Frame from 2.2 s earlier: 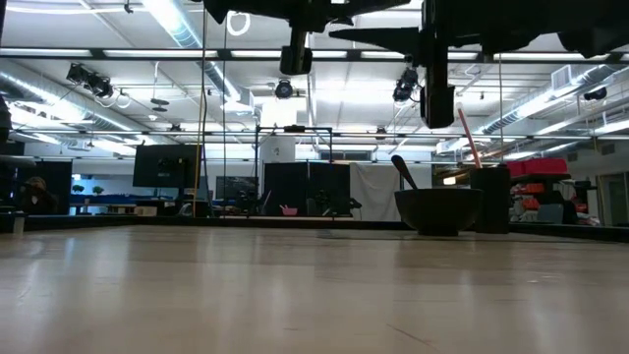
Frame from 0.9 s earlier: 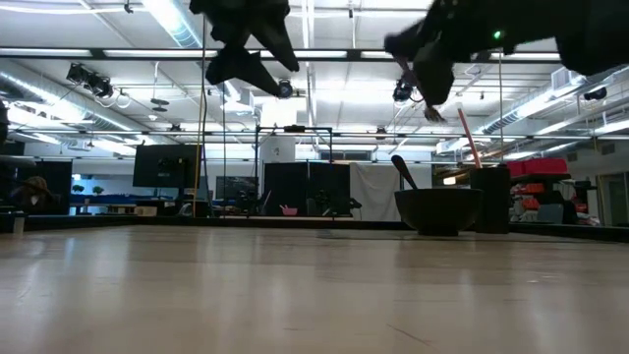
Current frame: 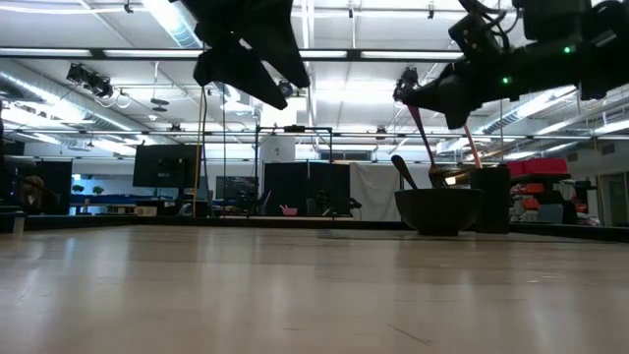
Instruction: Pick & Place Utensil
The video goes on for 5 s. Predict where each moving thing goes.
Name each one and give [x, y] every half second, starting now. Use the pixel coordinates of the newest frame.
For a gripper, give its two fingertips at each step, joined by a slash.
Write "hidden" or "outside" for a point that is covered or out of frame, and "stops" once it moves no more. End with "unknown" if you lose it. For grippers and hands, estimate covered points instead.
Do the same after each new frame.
purple fork: [426, 144] [425, 162] [425, 169] [423, 174] [423, 178] [425, 182] [426, 184] [427, 185] stops
robot's left gripper: [287, 107]/[307, 89] [298, 103]/[319, 82] [300, 92]/[322, 70] [305, 104]/[330, 84] [307, 106]/[331, 86] [309, 105]/[334, 84] [308, 102]/[333, 80] [308, 101]/[333, 80] [310, 100]/[335, 79] [312, 98]/[337, 76] [326, 85]/[351, 58]
robot's right gripper: [402, 99]/[402, 99] [401, 117]/[401, 117] [405, 127]/[406, 126] [404, 133]/[404, 133] [405, 141]/[405, 141] [406, 147]/[406, 146] [406, 150]/[406, 149] [407, 157]/[407, 157] [407, 159]/[407, 157] [408, 166]/[408, 162] [413, 178]/[412, 169]

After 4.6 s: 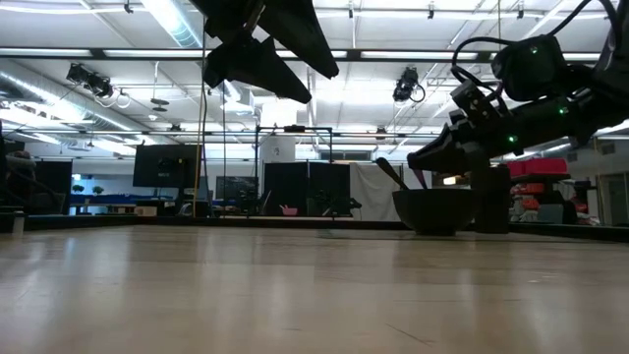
robot's left gripper: [312, 98]/[337, 76] [334, 79]/[358, 48] [368, 67]/[385, 36] [303, 82]/[308, 72] [263, 120]/[267, 120] [266, 149]/[270, 147] [272, 83]/[272, 78] [185, 67]/[183, 63] [154, 55]/[150, 51] [152, 54]/[147, 51] [123, 26]/[117, 22]
robot's right gripper: [408, 166]/[408, 162] [413, 175]/[412, 166] [421, 76]/[411, 89] [464, 11]/[447, 29] [494, 38]/[487, 44] [517, 34]/[516, 34] outside [541, 9]/[538, 12] [493, 78]/[491, 79] [498, 70]/[496, 71] [496, 65]/[494, 67]

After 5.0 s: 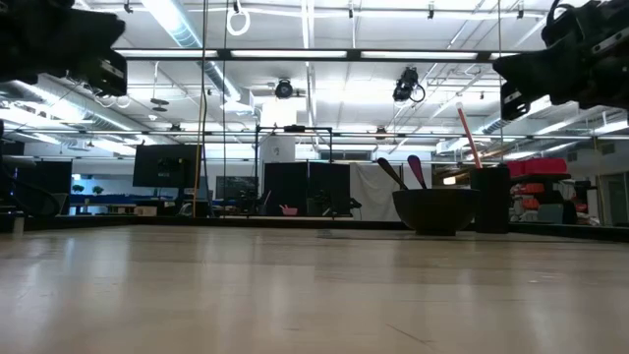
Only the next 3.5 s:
robot's left gripper: [123, 26]/[117, 22] [146, 50]/[144, 49] [146, 71]/[145, 69] stops
robot's right gripper: [496, 65]/[494, 67] [478, 84]/[477, 85] [504, 55]/[502, 57] [483, 84]/[482, 85] stops

